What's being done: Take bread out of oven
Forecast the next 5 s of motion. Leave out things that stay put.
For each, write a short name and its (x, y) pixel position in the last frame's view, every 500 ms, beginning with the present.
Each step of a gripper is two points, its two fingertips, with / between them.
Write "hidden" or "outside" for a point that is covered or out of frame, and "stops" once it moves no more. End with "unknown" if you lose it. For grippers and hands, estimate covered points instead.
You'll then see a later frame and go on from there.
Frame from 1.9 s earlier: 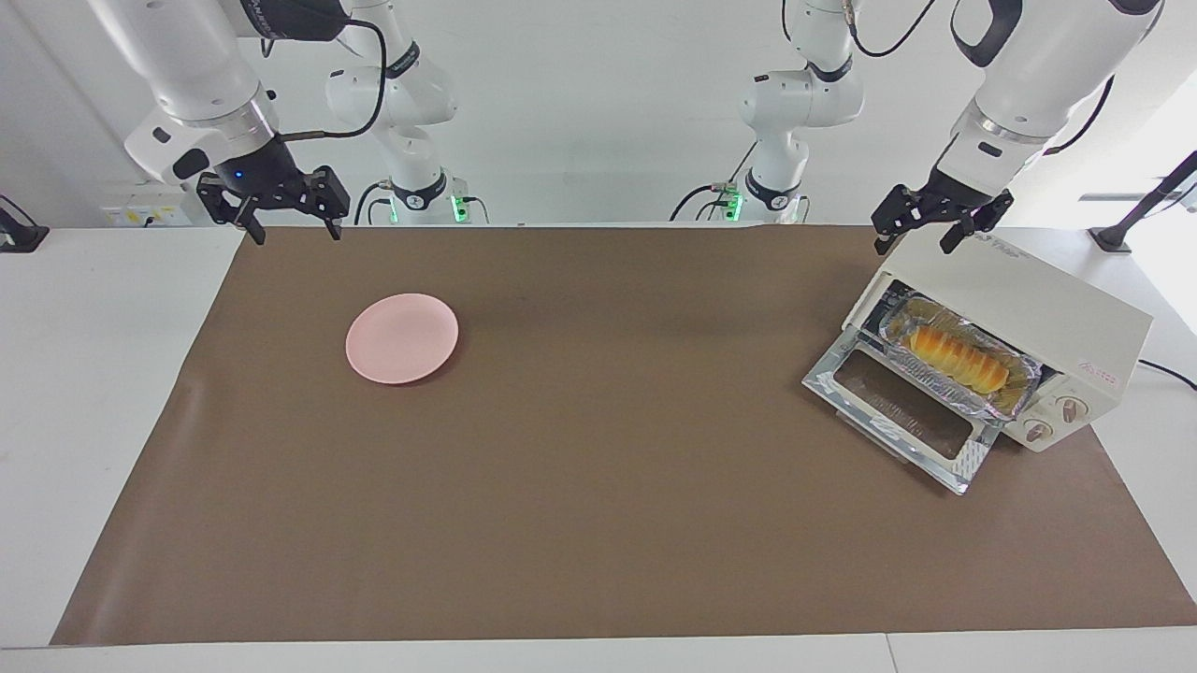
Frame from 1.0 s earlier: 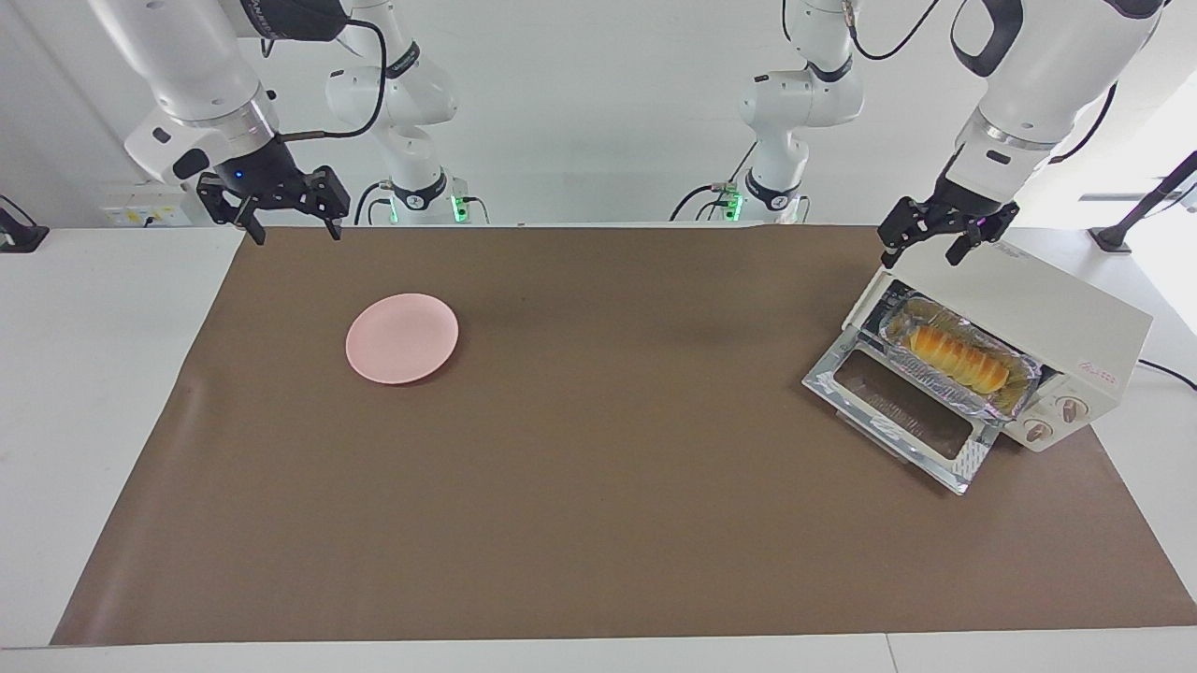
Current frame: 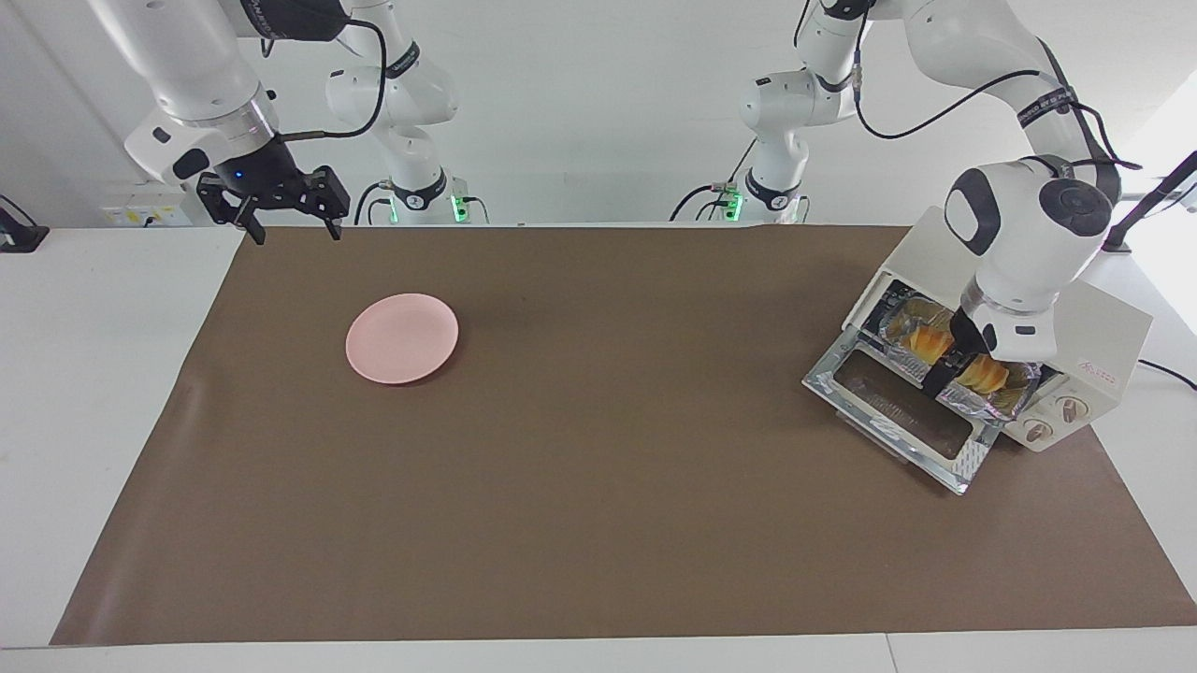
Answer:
yellow ridged bread loaf: (958, 357) (958, 357) (955, 363) (891, 392) (758, 384) (696, 383) (683, 387) stops
aluminium foil tray: (958, 355) (958, 355) (953, 360) (888, 384) (756, 375) (693, 373) (679, 376) stops
robot's left gripper: (936, 396)/(967, 362) (926, 402)/(944, 380) (928, 391)/(928, 390) (852, 407)/(853, 406) (695, 380)/(696, 380) (642, 377)/(642, 377) (634, 380)/(652, 380) (727, 353)/(782, 342) (855, 277)/(914, 267) (863, 243)/(920, 233) (871, 254)/(928, 243)
robot's right gripper: (263, 239)/(334, 235) (263, 239)/(334, 235) (263, 239)/(334, 235) (259, 238)/(330, 235) (259, 238)/(330, 235) (259, 238)/(330, 235) (263, 239)/(334, 235) (348, 265)/(415, 264) (543, 320)/(599, 327) (613, 370)/(664, 380) (612, 388)/(648, 394)

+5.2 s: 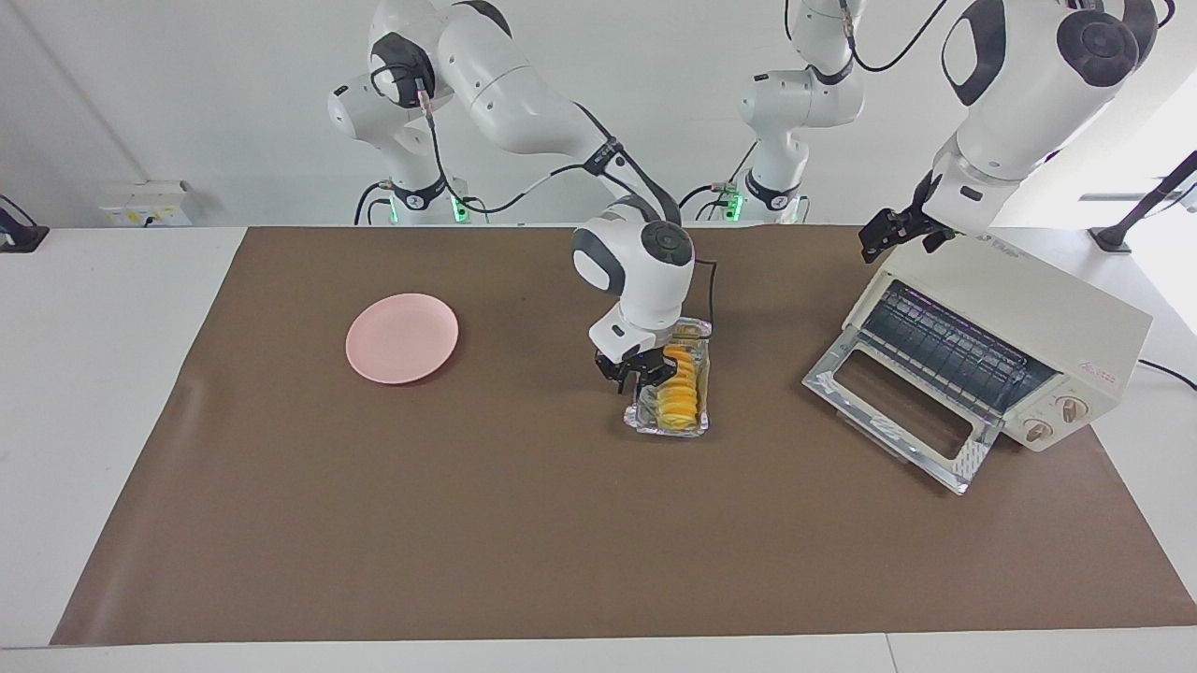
yellow ridged bread loaf: (677, 387) (611, 404) (480, 453) (420, 483) (412, 494) (411, 494) (404, 492) (384, 440) (393, 338) (415, 336) (415, 336)
aluminium foil tray: (671, 378) (603, 394) (469, 444) (406, 476) (396, 488) stops
robot's right gripper: (620, 392)/(638, 395) (584, 399)/(585, 399) (402, 474)/(403, 474) (359, 516)/(360, 516) (341, 484)/(386, 477) (378, 493)/(423, 487) (395, 491)/(404, 489) (373, 389)/(378, 388) (399, 328)/(403, 328) (412, 338)/(416, 338) (381, 317)/(418, 313)

